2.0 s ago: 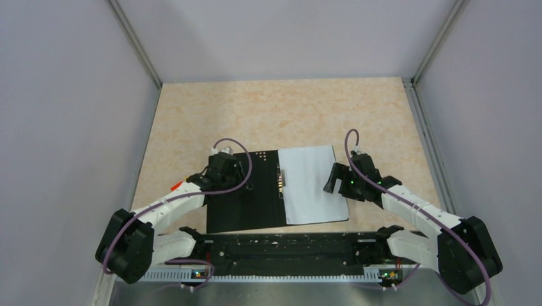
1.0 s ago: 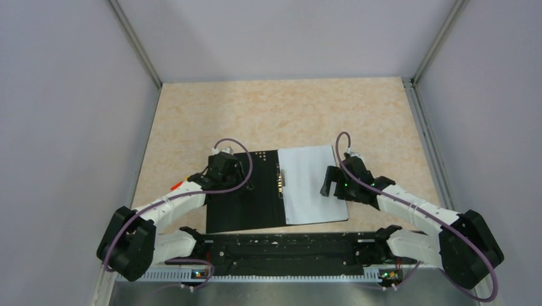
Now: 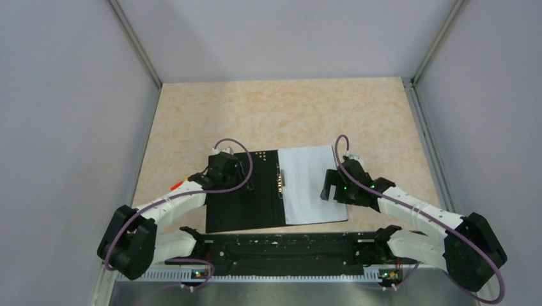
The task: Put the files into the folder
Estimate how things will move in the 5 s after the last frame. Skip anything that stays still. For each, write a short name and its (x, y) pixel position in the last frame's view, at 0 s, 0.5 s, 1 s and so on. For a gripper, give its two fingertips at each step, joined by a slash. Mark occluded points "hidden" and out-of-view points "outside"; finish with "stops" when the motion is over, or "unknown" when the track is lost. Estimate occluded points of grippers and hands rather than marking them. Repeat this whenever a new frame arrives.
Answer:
robot's left gripper: (244, 190)/(253, 187) (245, 190)/(253, 187) (245, 190)/(253, 186) (242, 189)/(252, 185) (233, 193)/(247, 186) (219, 196)/(234, 188) (218, 197)/(232, 187) (218, 197)/(232, 188) (219, 197)/(233, 188) (215, 192)/(231, 183) (212, 198)/(228, 188)
robot's right gripper: (322, 195)/(343, 199) (321, 196)/(342, 200) (320, 196)/(342, 200) (315, 182)/(336, 184) (282, 177)/(294, 176) (282, 181)/(287, 181) (282, 182)/(284, 182) (283, 187)/(285, 187) (283, 189)/(285, 189) (277, 180)/(284, 179) (272, 178)/(277, 176)

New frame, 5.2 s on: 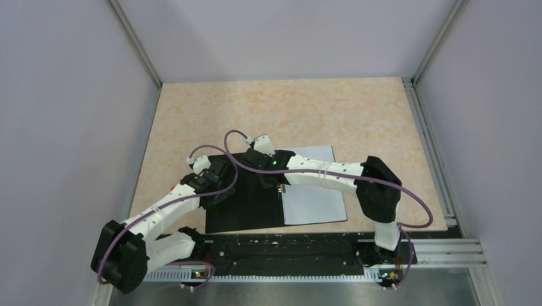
grey folder with black lining: (275, 188) (275, 188) (275, 188) (276, 188) (281, 187) (288, 186) stops
white paper sheets: (312, 185) (312, 185) (312, 185) (312, 185) (317, 184) (325, 184) stops
robot's left gripper: (211, 201)/(227, 191) (210, 202)/(226, 192) (210, 203)/(226, 192) (213, 202)/(229, 192) (221, 200)/(237, 189) stops
robot's right gripper: (270, 179)/(275, 177) (272, 181)/(275, 179) (276, 182)/(277, 182) (279, 187)/(280, 187) (287, 185)/(288, 185) (295, 182)/(296, 182) (293, 182)/(296, 180) (289, 180)/(295, 177) (288, 178)/(289, 177) (290, 178)/(291, 178) (293, 183)/(293, 182)

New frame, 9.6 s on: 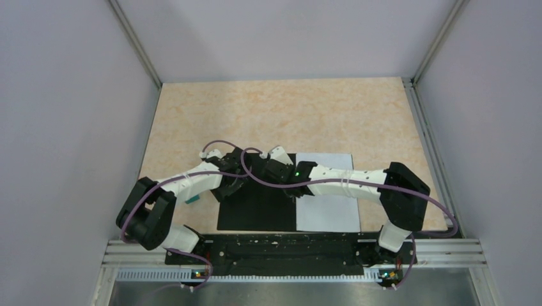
robot's left gripper: (222, 196)/(238, 185) (222, 196)/(238, 185) (222, 196)/(238, 185) (222, 196)/(238, 185) (222, 196)/(238, 185) (222, 197)/(238, 185) (222, 197)/(238, 185) (222, 197)/(238, 185) (223, 196)/(241, 185) (221, 174)/(243, 166) (221, 177)/(243, 171)
robot's right gripper: (293, 185)/(294, 185) (294, 185)/(295, 185) (295, 189)/(295, 189) (294, 194)/(294, 194) (294, 198)/(294, 198) (294, 201)/(294, 201) (293, 201)/(293, 201) (291, 200)/(291, 200) (288, 195)/(298, 190) (291, 192)/(303, 188) (298, 184)/(299, 184)

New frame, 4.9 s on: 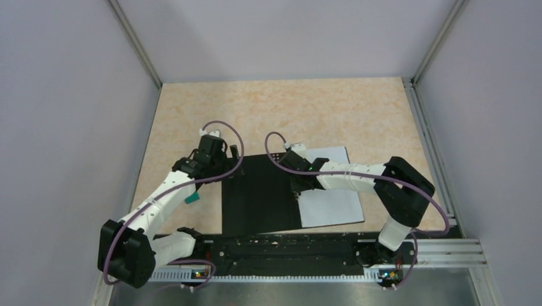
white paper sheets: (326, 188) (330, 182) (330, 181) (329, 181) (328, 180) (327, 179) (327, 179) (331, 175) stops
robot's left gripper: (220, 177)/(242, 171) (223, 180)/(243, 173) (225, 190)/(244, 181) (222, 189)/(241, 179) (216, 186)/(235, 176) (217, 187)/(236, 177) (218, 189)/(237, 178) (222, 193)/(240, 182) (231, 188)/(247, 177) (224, 191)/(241, 179) (223, 190)/(241, 179)
robot's right gripper: (297, 186)/(298, 186) (303, 180)/(304, 180) (304, 179)/(305, 179) (300, 182)/(303, 182) (296, 184)/(298, 183) (294, 183)/(297, 182) (295, 181)/(295, 181) (300, 174)/(300, 174) (302, 169)/(302, 169) (300, 178)/(303, 177) (298, 178)/(300, 177)

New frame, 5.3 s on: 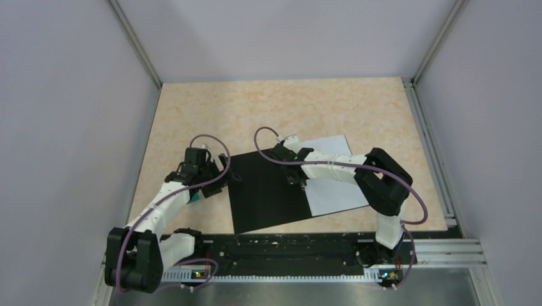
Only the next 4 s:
grey folder with black lining: (295, 183) (297, 178) (295, 176) (290, 176) (280, 178) (289, 177) (303, 176) (307, 183) (307, 183)
white paper sheets: (330, 176) (334, 171) (334, 172) (327, 176) (310, 184) (307, 184) (307, 184) hidden hidden
robot's left gripper: (222, 190)/(240, 178) (222, 186)/(240, 175) (231, 182)/(247, 171) (237, 168)/(249, 159) (237, 162)/(250, 153) (245, 159)/(259, 151) (296, 161)/(312, 158) (304, 173)/(322, 170) (261, 150)/(284, 149)
robot's right gripper: (299, 176)/(299, 176) (300, 173)/(300, 173) (302, 166)/(302, 166) (296, 173)/(296, 173) (275, 181)/(275, 181) (267, 164)/(282, 166) (320, 137)/(342, 140) (325, 153)/(352, 155) (314, 155)/(339, 157)

